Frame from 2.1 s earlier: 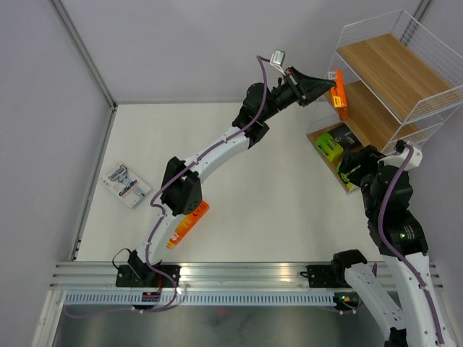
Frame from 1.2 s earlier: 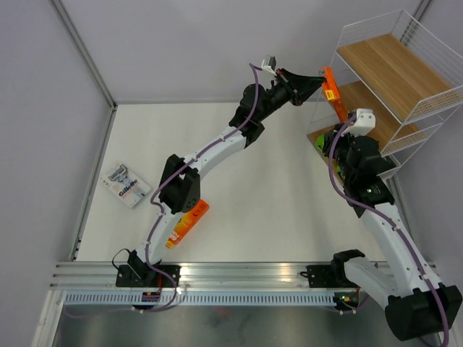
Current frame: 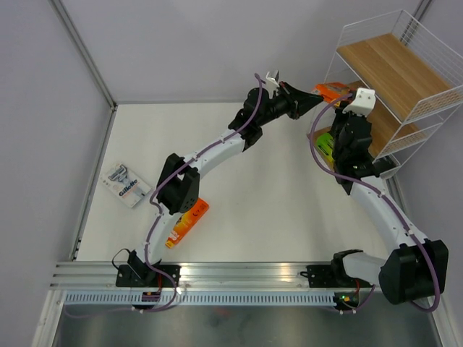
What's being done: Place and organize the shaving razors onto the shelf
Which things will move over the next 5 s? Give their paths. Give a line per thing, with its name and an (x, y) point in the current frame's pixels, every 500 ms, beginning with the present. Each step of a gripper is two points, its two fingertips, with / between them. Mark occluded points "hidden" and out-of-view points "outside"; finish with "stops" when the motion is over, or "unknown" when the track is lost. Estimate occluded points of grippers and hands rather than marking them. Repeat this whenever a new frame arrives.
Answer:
orange razor box: (339, 94) (345, 96) (348, 92) stops
robot's left gripper: (322, 98)/(322, 98) (318, 108)/(318, 108) (319, 97)/(319, 97) (325, 96)/(325, 96) (321, 99)/(323, 96) (302, 111)/(313, 101) (206, 147)/(220, 133) (160, 221)/(171, 200) (154, 241)/(166, 218) (165, 238)/(176, 216) (168, 231)/(181, 211)
robot's right gripper: (345, 107)/(352, 108) (345, 126)/(356, 128) (348, 134)/(364, 138) (354, 133)/(373, 139) (356, 133)/(376, 140) (340, 132)/(362, 139) (296, 142)/(318, 142) (229, 180)/(246, 172) (198, 192)/(213, 185) (201, 190)/(218, 184) (221, 177)/(240, 175)

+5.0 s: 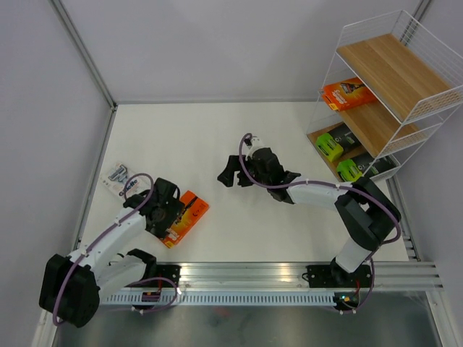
orange razor box: (181, 219) (182, 218) (199, 209) (254, 191) (263, 192) (269, 192) stops
robot's left gripper: (168, 232)/(180, 211) (171, 224)/(188, 213) (187, 212)/(205, 206) (244, 193)/(261, 194) (262, 193)/(279, 196) (234, 183)/(248, 181) (239, 209)/(246, 205) (243, 208)/(249, 204) (249, 202)/(252, 200) (244, 195)/(247, 193) (240, 199)/(245, 195)
robot's right gripper: (219, 177)/(237, 175) (232, 171)/(251, 170) (261, 152)/(283, 156) (294, 160)/(318, 169) (309, 165)/(333, 177) (290, 177)/(313, 184) (276, 177)/(298, 181) (277, 174)/(298, 178) (279, 181)/(297, 185) (283, 191)/(298, 197) (282, 190)/(298, 197)

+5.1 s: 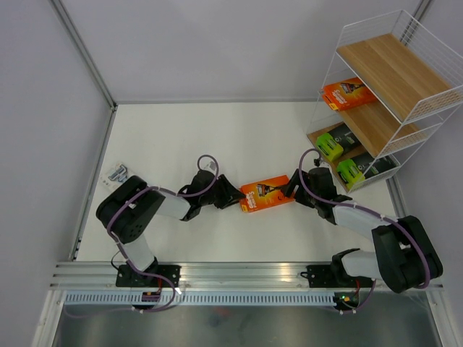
orange razor box: (267, 194) (267, 193) (269, 192) (271, 183) (275, 167) (283, 151) (316, 129) (356, 128) (357, 136) (354, 131) (349, 112)
robot's left gripper: (239, 199)/(244, 195) (240, 199)/(243, 197) (246, 195)/(246, 195) (249, 179)/(249, 179) (257, 168)/(257, 168) (274, 152)/(274, 152) (297, 127)/(297, 127) (325, 116)/(325, 116) (330, 117)/(330, 117) (325, 124)/(325, 124) (322, 105)/(322, 105)
robot's right gripper: (282, 190)/(298, 197) (282, 189)/(297, 196) (281, 189)/(296, 195) (290, 186)/(310, 195) (300, 202)/(321, 211) (292, 210)/(310, 217) (290, 210)/(307, 216) (294, 208)/(311, 213) stops

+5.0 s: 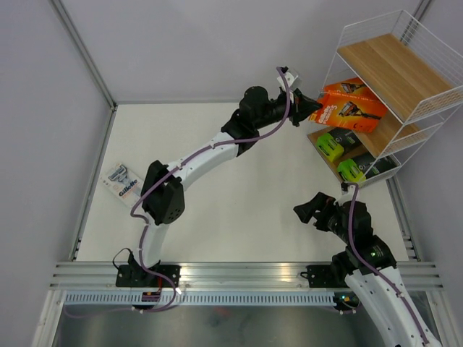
orange razor box: (349, 112) (357, 114) (369, 128) (378, 130) (383, 131) stops
robot's left gripper: (322, 105)/(322, 105) (343, 116)/(343, 116) (342, 127)/(342, 127) (349, 133)/(349, 133) (358, 134)/(358, 134) (334, 150)/(344, 139) (241, 154)/(254, 142) (146, 186)/(156, 165) (124, 207)/(131, 184) (118, 213)/(123, 190) (120, 203)/(125, 183)
robot's right gripper: (294, 208)/(312, 214) (302, 200)/(320, 206) (339, 185)/(357, 193) (353, 157)/(378, 160) (351, 154)/(377, 154) (345, 154)/(370, 154) (303, 152)/(324, 149) (280, 152)/(298, 151) (273, 153)/(290, 153) (265, 147)/(283, 148) (265, 143)/(283, 143)

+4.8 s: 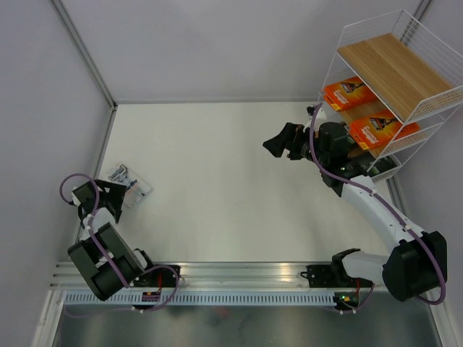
clear Gillette razor blister pack: (127, 184) (129, 183) (133, 179) (138, 170) (176, 162) (195, 158) (198, 157) (198, 157) (198, 158) stops
robot's left gripper: (120, 210)/(125, 189) (120, 200)/(125, 181) (126, 190)/(129, 182) (126, 176)/(126, 176) (165, 151)/(165, 151) (202, 161)/(202, 161) (179, 150)/(199, 150) (187, 145)/(203, 150) (195, 148)/(206, 153) (203, 152)/(203, 152) (201, 148)/(201, 148)
robot's right gripper: (265, 143)/(283, 144) (265, 142)/(283, 143) (264, 143)/(282, 144) (262, 140)/(280, 142) (263, 137)/(282, 141) (274, 152)/(293, 159) (262, 163)/(277, 173) (255, 163)/(269, 172) stops

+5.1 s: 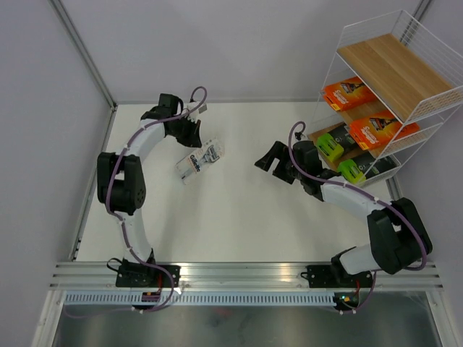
clear Gillette razor blister pack: (200, 160) (201, 162) (201, 162) (201, 162) (199, 161) (197, 160) (230, 160) (254, 153) (260, 150) (267, 149) (273, 147)
robot's left gripper: (202, 146)/(202, 146) (213, 172)/(213, 172) (192, 161)/(212, 168) (198, 160)/(213, 171) (198, 159)/(205, 165) (199, 161)/(199, 161) (233, 156)/(233, 156) (253, 147)/(253, 147) (256, 144)/(256, 144) (261, 144)/(261, 144) (250, 134)/(258, 135)
robot's right gripper: (257, 163)/(273, 172) (271, 172)/(289, 181) (272, 177)/(289, 186) (274, 176)/(291, 185) (274, 178)/(291, 187) (275, 177)/(292, 187) (270, 168)/(286, 174) (265, 170)/(279, 169) (269, 154)/(279, 151) (268, 147)/(272, 144) (274, 134)/(276, 134)

